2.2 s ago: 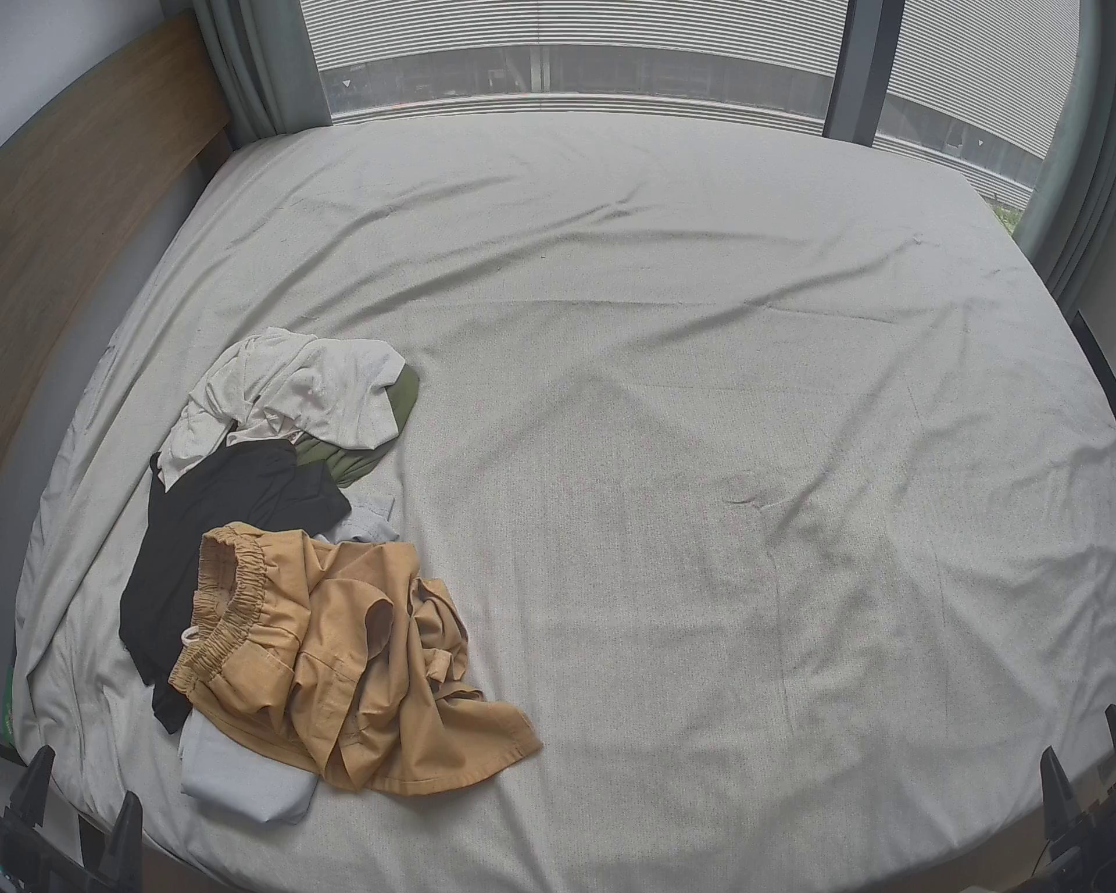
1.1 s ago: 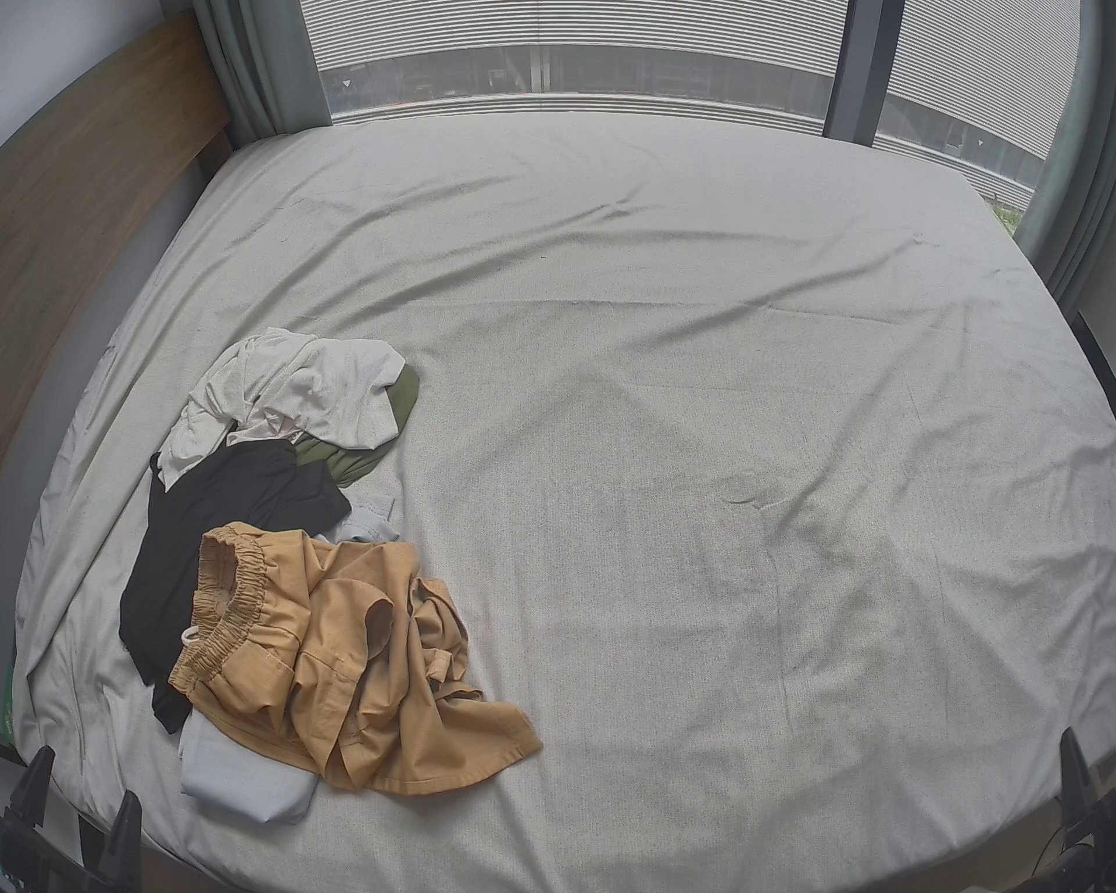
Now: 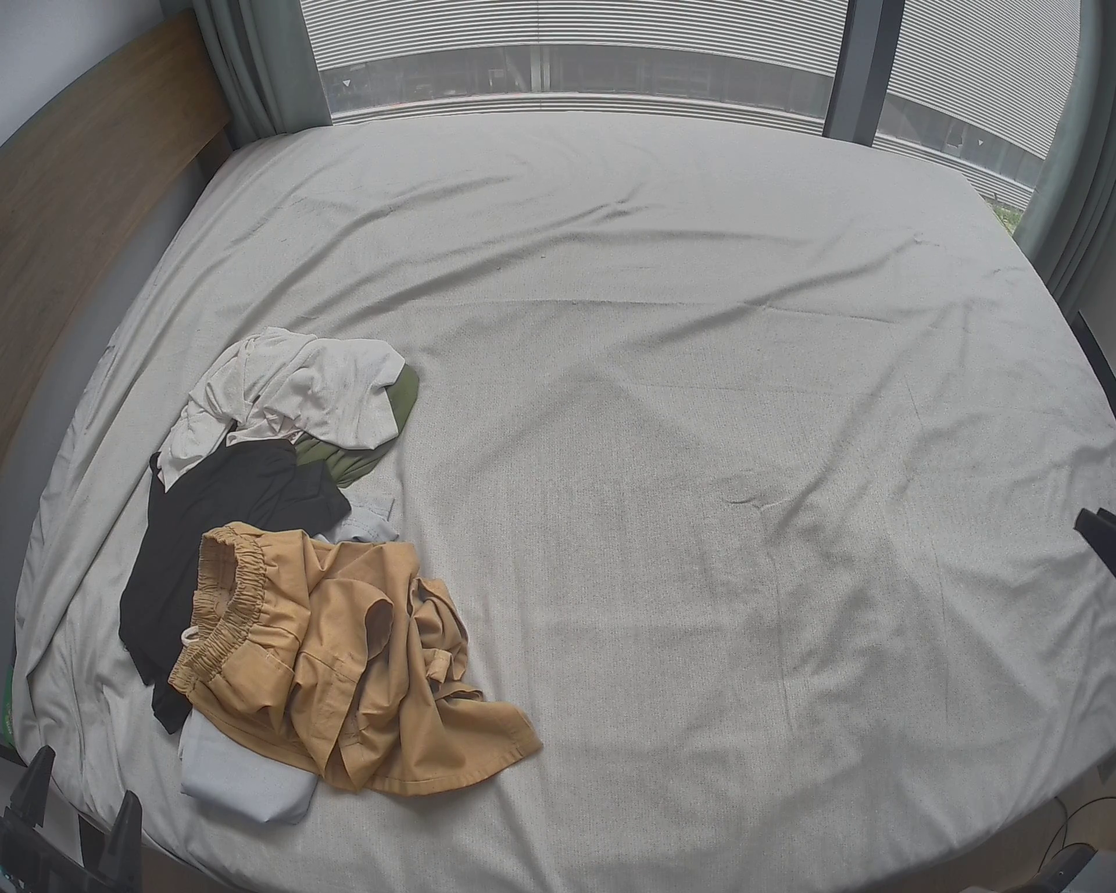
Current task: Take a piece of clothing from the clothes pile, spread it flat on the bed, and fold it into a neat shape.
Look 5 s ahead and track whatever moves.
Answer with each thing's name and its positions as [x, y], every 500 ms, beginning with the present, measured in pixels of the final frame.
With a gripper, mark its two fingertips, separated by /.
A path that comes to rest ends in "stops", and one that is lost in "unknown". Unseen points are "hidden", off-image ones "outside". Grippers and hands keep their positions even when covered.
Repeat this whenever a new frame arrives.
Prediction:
robot's right gripper: [1078, 506]/[1096, 506] [974, 520]/[999, 526] [853, 557]/[901, 555] [705, 624]/[777, 605] [596, 685]/[679, 654] [526, 710]/[611, 679] [485, 742]/[568, 710] [463, 763]/[544, 730] [452, 760]/[531, 729] [460, 759]/[502, 742] [488, 751]/[492, 749]

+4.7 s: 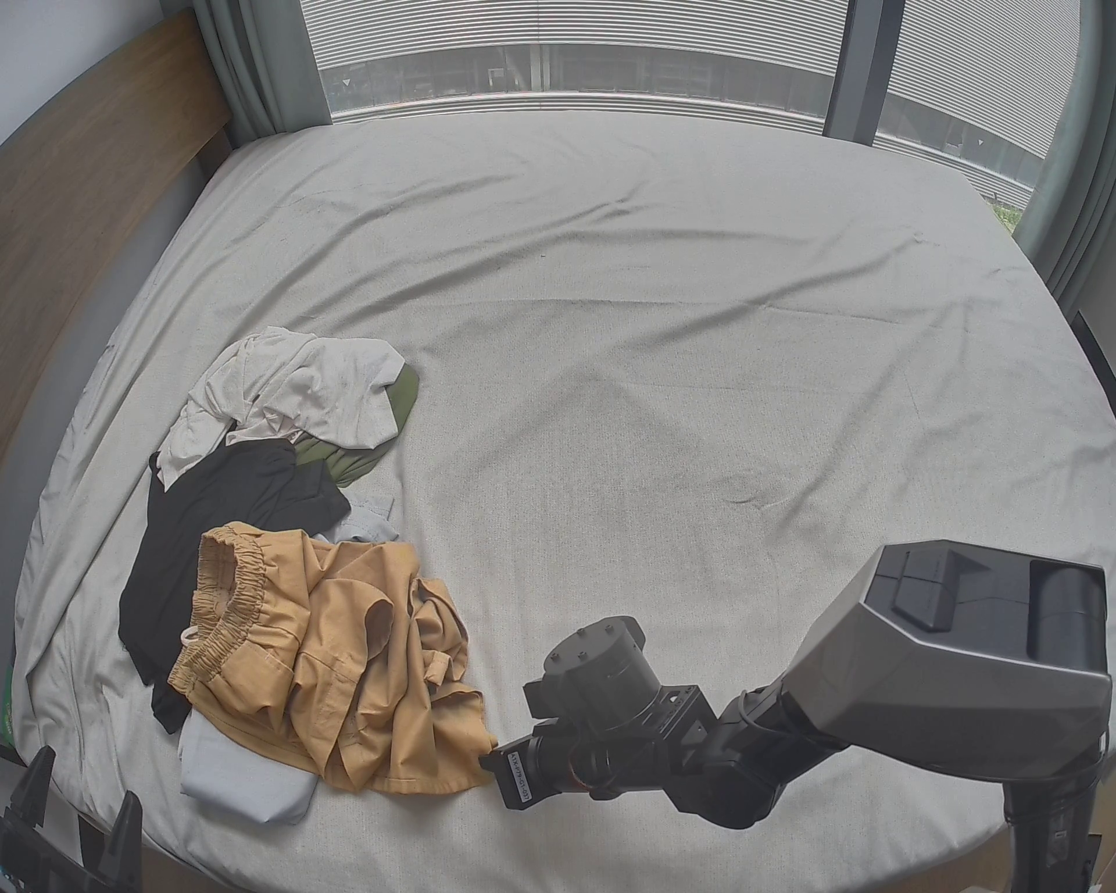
tan drawstring shorts: [344, 663] [344, 663] [344, 663] [345, 663] [355, 667] [378, 675] [418, 684] [477, 694] [530, 702] [573, 709] [597, 715]
robot's right gripper: [481, 754]/[485, 752] [475, 753]/[513, 738] [439, 756]/[508, 726] [480, 741]/[484, 740] [567, 722]/[571, 720] [625, 716]/[630, 714] [691, 711]/[695, 710] [755, 706]/[759, 705] [812, 708]/[816, 707] [847, 709]/[850, 709] [879, 718]/[882, 717]

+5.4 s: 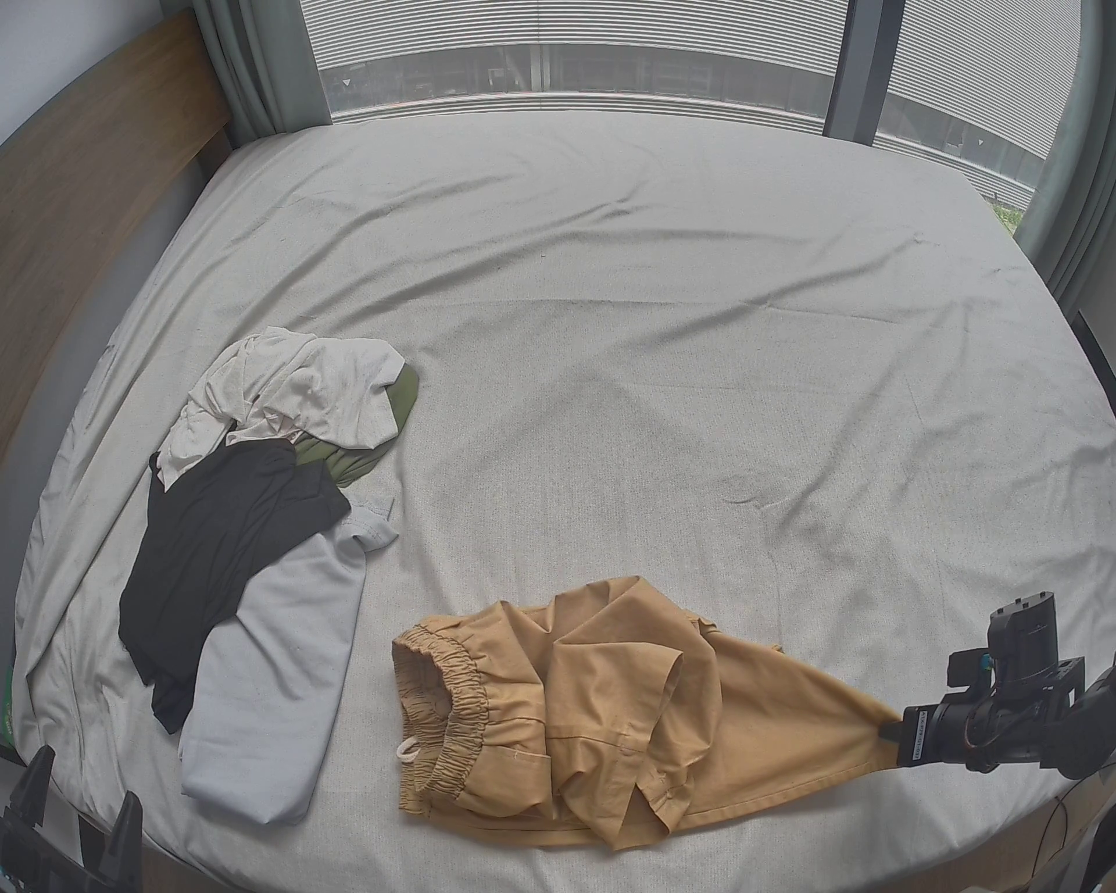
robot's left gripper: [51, 747]/[130, 793] [51, 747]/[130, 793] [51, 747]/[130, 793] [51, 747]/[129, 793] [51, 747]/[129, 793] [52, 747]/[131, 795] [53, 748]/[132, 795] [57, 746]/[142, 805] [30, 722]/[112, 784] outside [229, 603]/[276, 643]
robot's right gripper: [884, 724]/[888, 724] [875, 731]/[906, 728] [862, 668]/[925, 658] [763, 699]/[827, 662] [664, 729]/[737, 689] [612, 739]/[687, 702] [587, 751]/[662, 716] [617, 731]/[620, 730] [646, 708]/[649, 707] [662, 696]/[665, 695] [720, 662]/[723, 661]

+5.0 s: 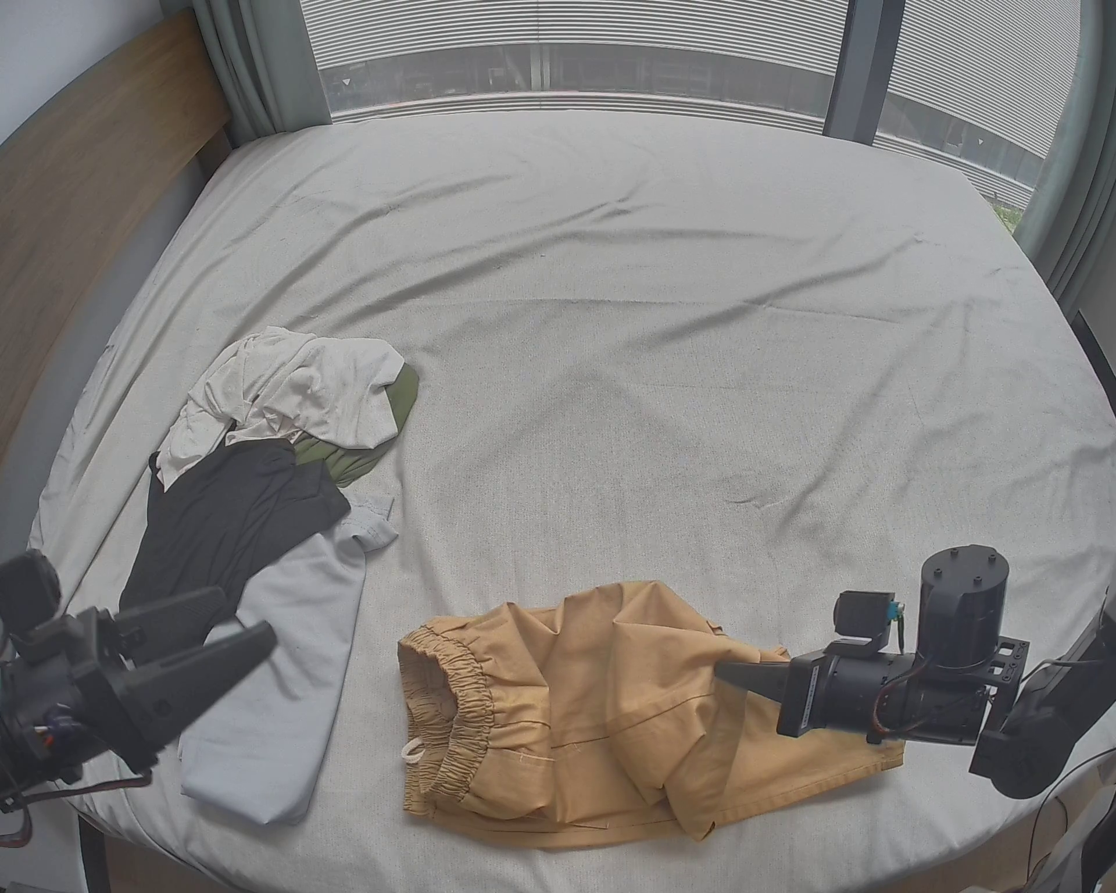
robot's left gripper: [229, 603]/[276, 643] [285, 674]/[339, 709] [306, 691]/[364, 722] [321, 698]/[381, 728] [325, 703]/[385, 732] [324, 695]/[383, 725] [325, 697]/[384, 727] [325, 693]/[384, 723] [334, 688]/[395, 714] [374, 684]/[435, 711] [426, 702]/[487, 728]
robot's right gripper: [720, 662]/[723, 661] [749, 643]/[751, 643] [763, 625]/[765, 626] [733, 639]/[755, 648] [708, 687]/[737, 694] [672, 712]/[702, 711] [649, 712]/[679, 707] [644, 722]/[658, 718] [670, 716]/[671, 715] [715, 690]/[716, 690] [725, 682]/[725, 682]

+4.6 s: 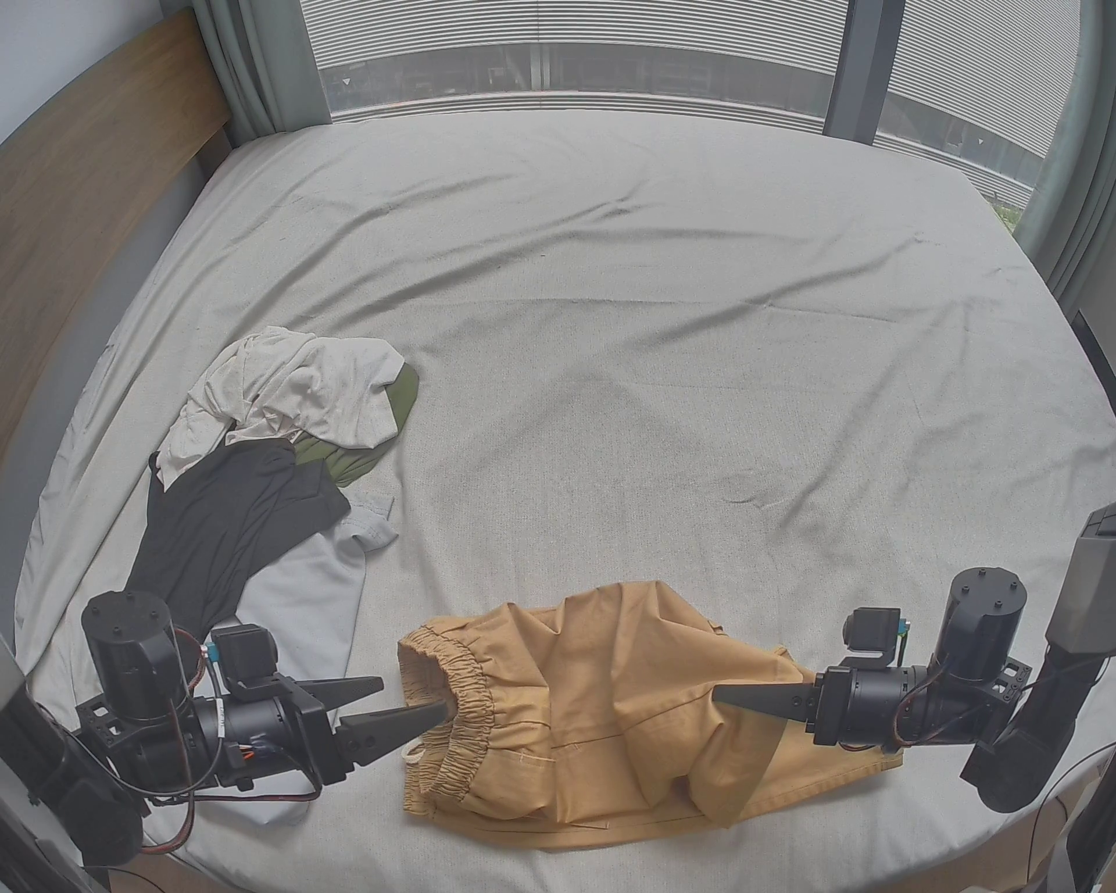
tan drawstring shorts: [628, 719] [628, 719] [628, 719] [628, 719] [630, 717] [634, 705] [630, 678] [630, 659] [637, 651] [644, 642] [646, 634]
robot's left gripper: [384, 679]/[445, 706] [436, 705]/[498, 732] [478, 715]/[541, 744] [503, 720]/[566, 748] [533, 739]/[536, 741] [504, 651]/[507, 652] [456, 570]/[459, 571] [420, 531]/[423, 531] [415, 519]/[417, 520] [409, 510]/[412, 510] [401, 506]/[404, 506]
robot's right gripper: [717, 688]/[718, 688] [725, 680]/[726, 680] [727, 681]/[728, 681] [727, 681]/[728, 681] [729, 678]/[730, 678] [784, 611]/[784, 611] [821, 567]/[821, 567] [869, 520]/[869, 521] [904, 487]/[904, 488] [931, 462]/[930, 463] [962, 438]/[961, 439]

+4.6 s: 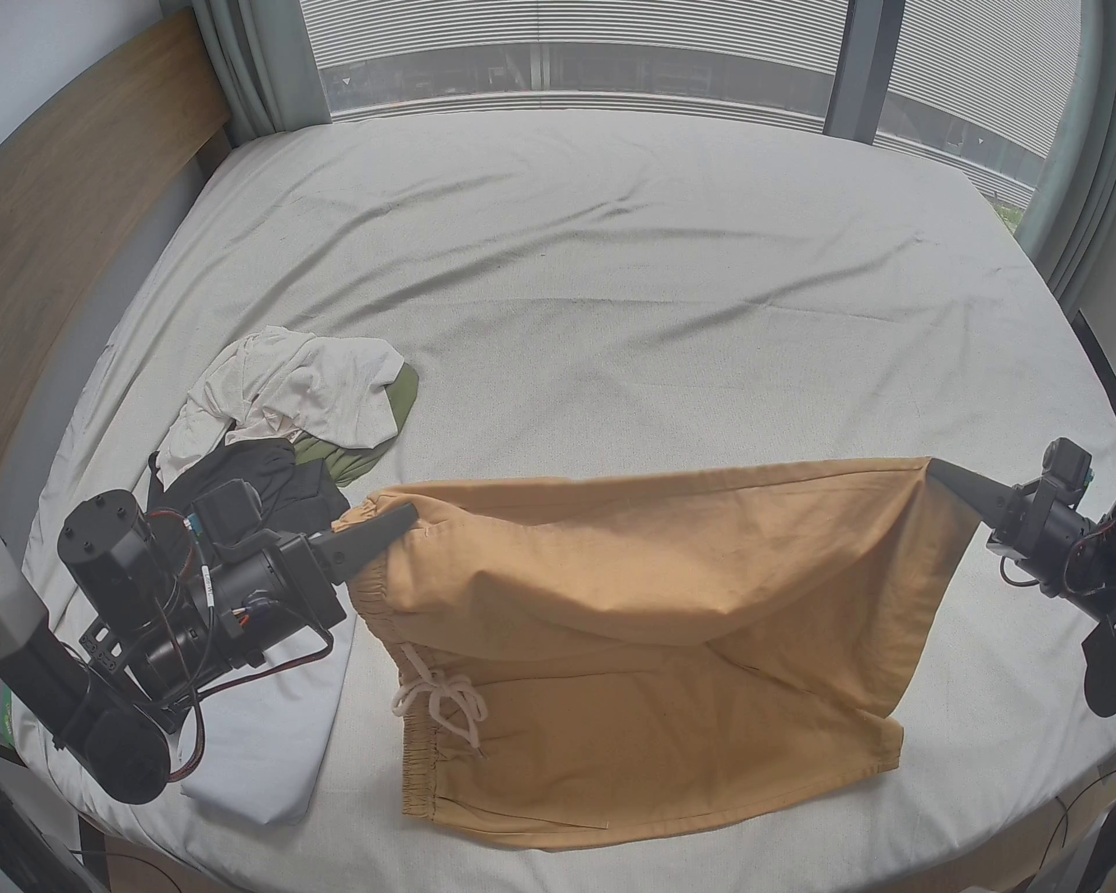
tan drawstring shorts: [645, 640] [647, 633] [648, 626] [648, 620] [646, 615] [645, 610] [649, 607] [652, 597] [645, 601] [638, 606] [635, 609]
robot's left gripper: [406, 509]/[409, 509] [398, 504]/[401, 504] [388, 496]/[391, 495] [382, 494]/[385, 493] [389, 493]/[392, 493] [401, 461]/[404, 461] [417, 445]/[421, 445] [420, 412]/[424, 411] [428, 403]/[431, 402] [404, 404]/[441, 389] [392, 433]/[442, 409]
robot's right gripper: [938, 459]/[937, 459] [966, 437]/[966, 437] [973, 433]/[972, 434] [978, 430]/[977, 431] [973, 430]/[972, 431] [956, 407]/[956, 408] [929, 402]/[929, 404] [909, 391]/[909, 392] [892, 387]/[892, 388] [888, 382]/[889, 394] [888, 428]/[896, 447]

